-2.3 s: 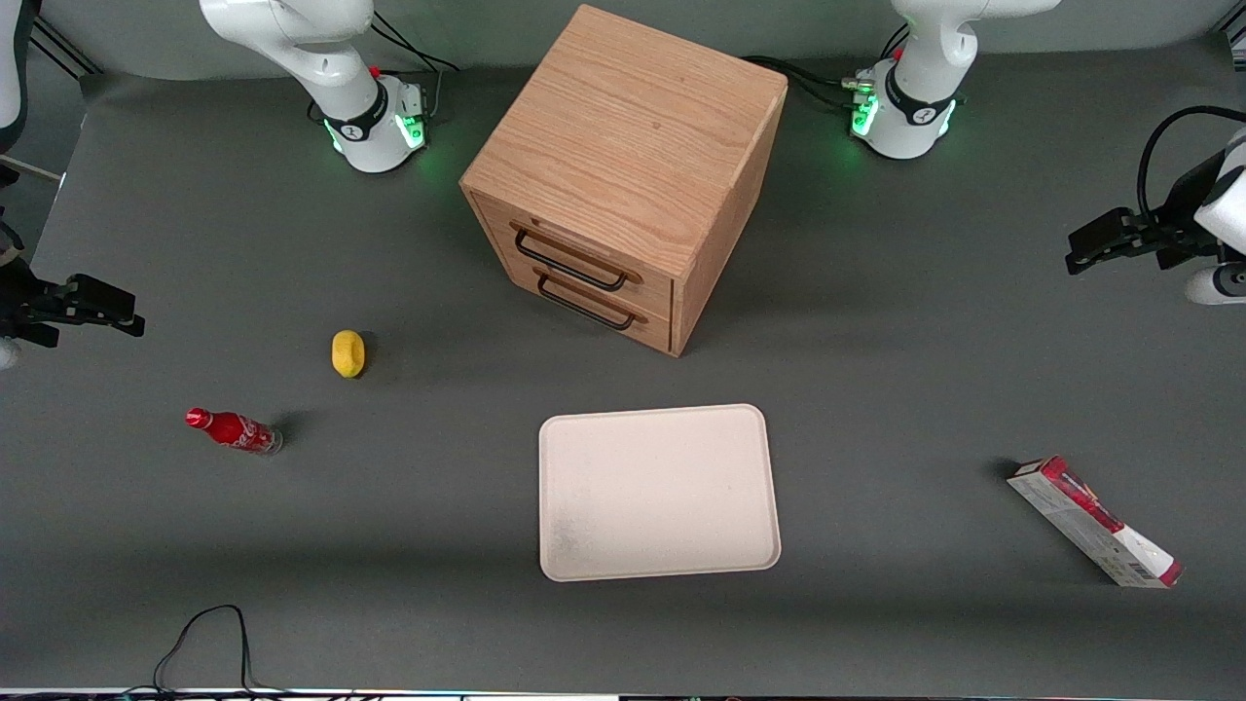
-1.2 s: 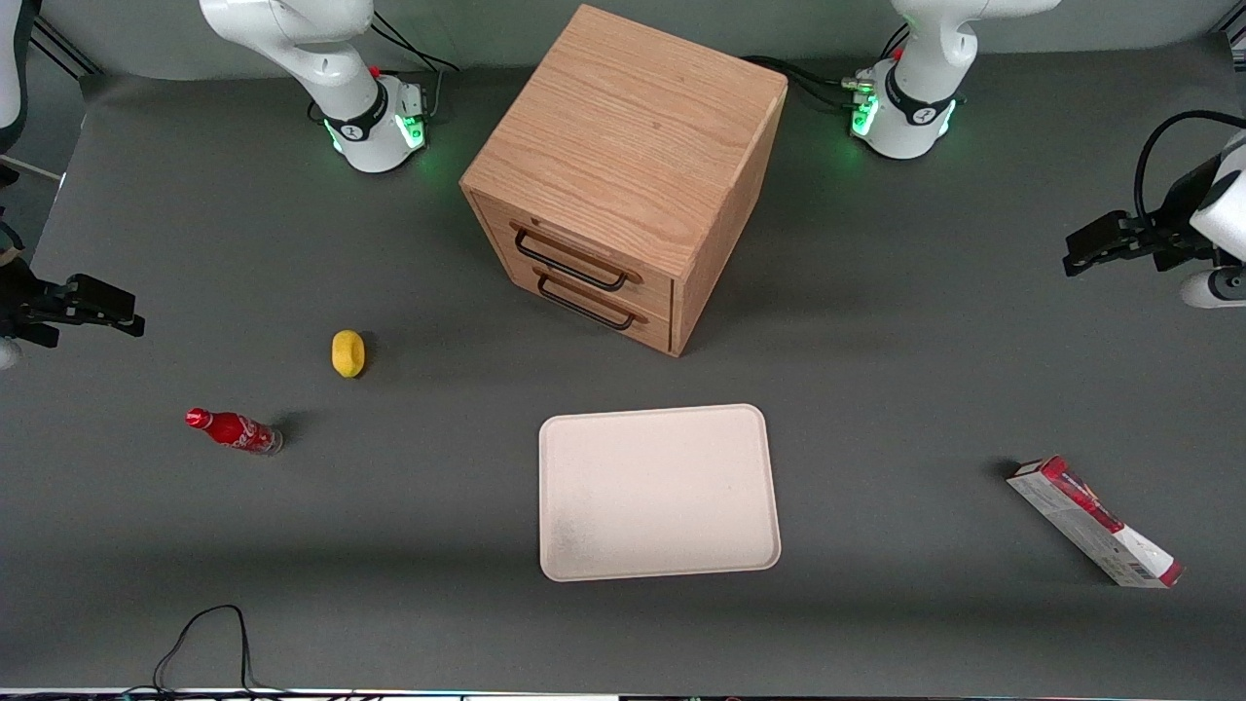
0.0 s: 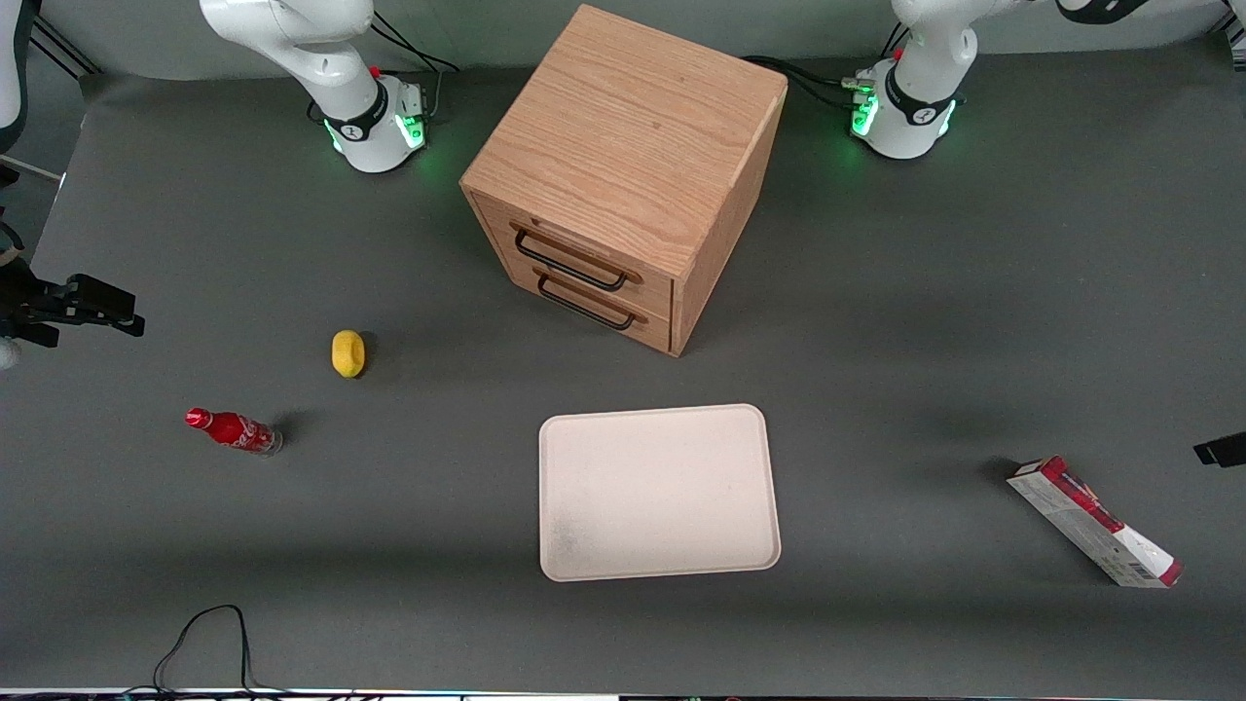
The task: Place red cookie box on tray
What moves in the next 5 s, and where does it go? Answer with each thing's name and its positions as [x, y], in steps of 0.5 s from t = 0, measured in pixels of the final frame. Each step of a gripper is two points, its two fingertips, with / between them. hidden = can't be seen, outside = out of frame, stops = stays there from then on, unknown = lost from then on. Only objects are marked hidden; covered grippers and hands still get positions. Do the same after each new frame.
red cookie box: [1094, 522] [1094, 522] [1094, 522] [1094, 522] [1094, 522] [1096, 520] [1098, 518] [1134, 503] [1201, 476] [1237, 451] [1100, 440]
gripper: [1203, 455]/outside [1221, 470]/outside [1160, 492]/[1204, 447] [1104, 510]/[1140, 469] [1085, 528]/[1118, 489] [1086, 530]/[1111, 499] [1100, 516]/[1102, 514] [1129, 507]/[1130, 506] [1220, 471]/[1221, 470] outside [1121, 438]/[1123, 437]

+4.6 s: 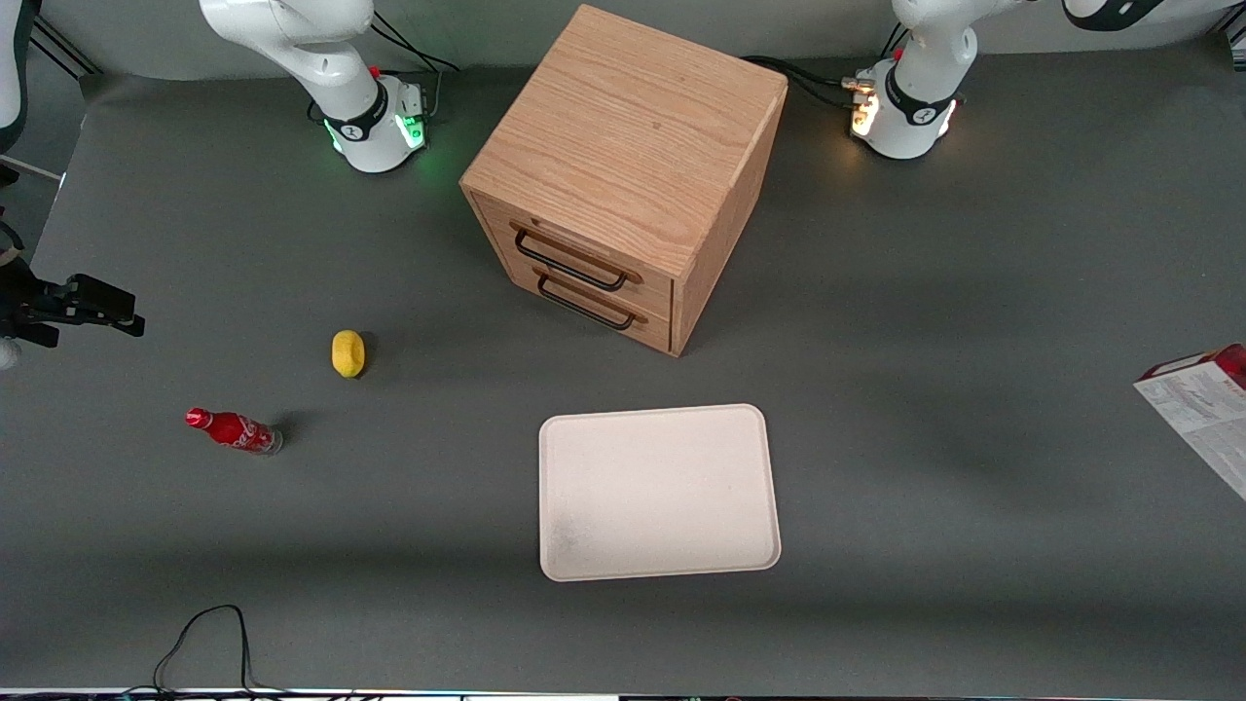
red cookie box: [1240, 446] [1058, 438] [852, 400] [791, 426] [751, 462] stops
gripper: outside [1062, 434]/[1064, 433] [853, 393]/[855, 393] [772, 407]/[774, 407] [749, 456]/[750, 456] [744, 464]/[745, 464] [736, 467]/[756, 464] [734, 447]/[797, 438] [774, 350]/[852, 339] [925, 350]/[1006, 336] [1056, 336]/[1139, 326]

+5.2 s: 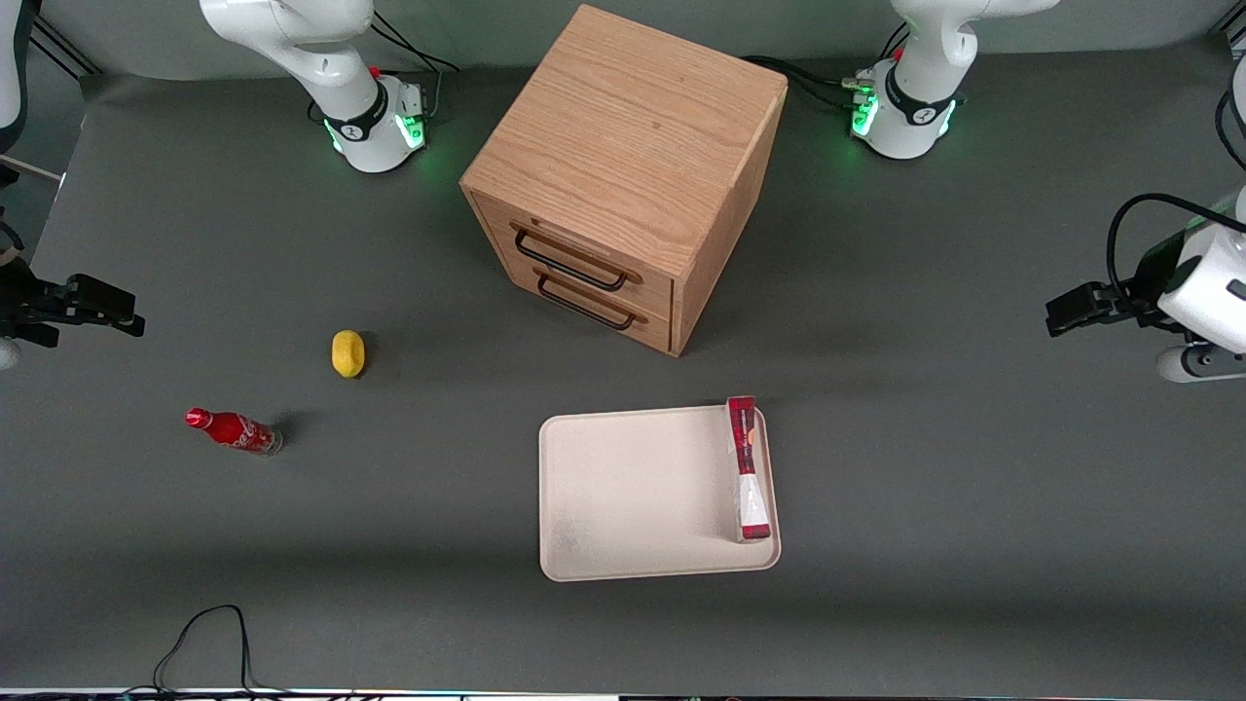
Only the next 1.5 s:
gripper: [1052, 329]/[1134, 320] [1061, 316]/[1142, 308] [1059, 300]/[1139, 292] [1061, 299]/[1141, 292]

